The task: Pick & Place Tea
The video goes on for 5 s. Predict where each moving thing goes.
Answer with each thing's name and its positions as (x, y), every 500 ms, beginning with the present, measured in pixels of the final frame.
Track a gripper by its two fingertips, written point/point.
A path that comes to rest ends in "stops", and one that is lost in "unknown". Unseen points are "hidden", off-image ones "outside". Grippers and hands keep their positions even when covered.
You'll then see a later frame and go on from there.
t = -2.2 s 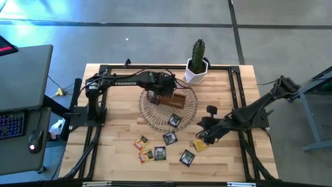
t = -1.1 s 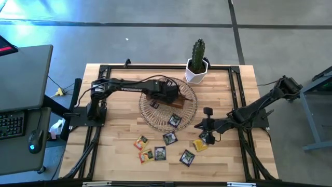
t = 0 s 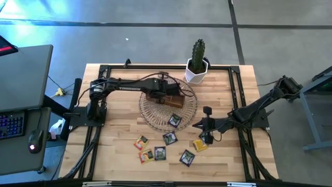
yellow and red tea packet: (141, 142) (141, 142) (141, 142) (141, 143) (141, 143) (143, 145) (144, 146) (145, 146) stops
robot's left gripper: (163, 83)/(163, 86) (155, 98)/(155, 101) (143, 120)/(143, 123) (141, 133)/(141, 136) (141, 134)/(140, 137) (138, 139)/(137, 142) (137, 140)/(137, 143) (140, 138)/(139, 141) (141, 138)/(141, 141) (143, 138)/(143, 141) (146, 138)/(146, 141)
robot's right gripper: (192, 126)/(192, 126) (188, 131)/(188, 126) (172, 142)/(172, 136) (157, 143)/(156, 138) (148, 144)/(148, 144) (148, 142)/(149, 138) (149, 142)/(150, 139) (148, 141)/(150, 138) (148, 140)/(150, 137) (156, 139)/(158, 138) (155, 140)/(157, 139)

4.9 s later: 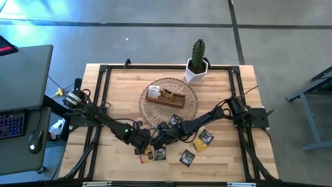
yellow and red tea packet: (147, 147) (146, 145) (147, 144) (147, 143) (147, 142) hidden hidden hidden (165, 92) stops
robot's left gripper: (146, 138)/(146, 140) (145, 136)/(145, 140) (137, 142)/(138, 145) (144, 139)/(144, 142) (144, 139)/(144, 141) (145, 138)/(145, 138) (146, 135)/(146, 135) stops
robot's right gripper: (155, 140)/(157, 139) (156, 140)/(158, 138) (155, 138)/(157, 136) (153, 138)/(155, 137) (154, 138)/(154, 138) (164, 127)/(164, 127) (167, 95)/(167, 95) (169, 89)/(169, 89) (170, 90)/(170, 88) (166, 92)/(166, 90) (167, 129)/(166, 125)

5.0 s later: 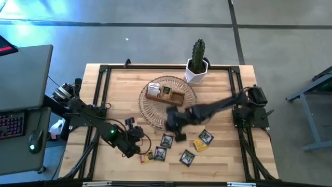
robot's left gripper: (144, 134)/(144, 134) (153, 124)/(153, 124) (171, 126)/(171, 126) (170, 130)/(170, 130) (168, 137)/(168, 137) (166, 129)/(166, 129) (170, 136)/(170, 136) (160, 132)/(160, 132) (145, 153)/(145, 154) (146, 148)/(145, 154) (149, 145)/(147, 152)
robot's right gripper: (167, 129)/(166, 125) (176, 162)/(175, 161) (171, 161)/(171, 161) (171, 158)/(171, 158) (170, 157)/(170, 157) (173, 163)/(173, 163) (173, 161)/(173, 161) (168, 151)/(168, 151) (165, 148)/(165, 148) (164, 154)/(162, 149) (163, 156)/(161, 151)

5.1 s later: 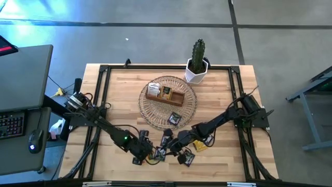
yellow and red tea packet: (147, 156) hidden hidden hidden hidden hidden (150, 155) hidden hidden (150, 149) (150, 149)
robot's left gripper: (150, 146)/(148, 153) (154, 147)/(152, 154) (154, 146)/(152, 153) (151, 145)/(149, 152) (153, 145)/(151, 151) (151, 150)/(151, 150) (152, 147)/(151, 149) (153, 138)/(152, 144) (153, 137)/(153, 144) (145, 138)/(146, 146) (145, 139)/(146, 146)
robot's right gripper: (163, 156)/(161, 151) (163, 156)/(161, 151) (163, 156)/(161, 151) (163, 156)/(161, 151) (163, 156)/(161, 151) (163, 156)/(161, 151) (163, 156)/(161, 152) (164, 157)/(162, 153) (163, 154)/(161, 150) (159, 145)/(159, 141) (158, 150)/(156, 145)

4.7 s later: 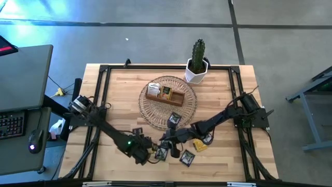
robot's left gripper: (145, 141)/(146, 148) (144, 139)/(145, 146) (144, 138)/(145, 145) (143, 139)/(145, 146) (145, 140)/(147, 147) (145, 141)/(147, 147) (145, 140)/(147, 147) (142, 138)/(143, 145) (149, 136)/(149, 143) (155, 137)/(154, 144) (155, 140)/(155, 145)
robot's right gripper: (160, 146)/(159, 141) (153, 149)/(151, 144) (158, 145)/(158, 141) (157, 146)/(156, 142) (156, 145)/(155, 141) (155, 146)/(153, 139) (155, 147)/(153, 143) (157, 143)/(156, 143) (161, 144)/(161, 144) (158, 142)/(158, 142) (157, 140)/(157, 140)

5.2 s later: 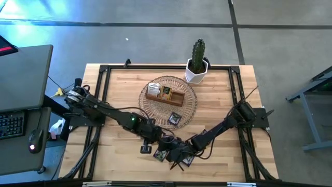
robot's left gripper: (155, 140)/(155, 142) (155, 139)/(154, 139) (158, 109)/(158, 109) (165, 95)/(165, 96) (166, 95)/(166, 95) (164, 93)/(164, 93) (164, 93)/(164, 93) (165, 93)/(165, 93) (165, 92)/(165, 92) (162, 88)/(163, 91) (158, 86)/(160, 91)
robot's right gripper: (158, 139)/(157, 139) (164, 132)/(163, 131) (185, 117)/(186, 115) (182, 119)/(182, 117) (172, 95)/(172, 93) (167, 92)/(167, 91) (167, 91)/(167, 91) (167, 92)/(167, 90) (167, 91)/(167, 89) (169, 91)/(169, 90) (170, 93)/(170, 93)

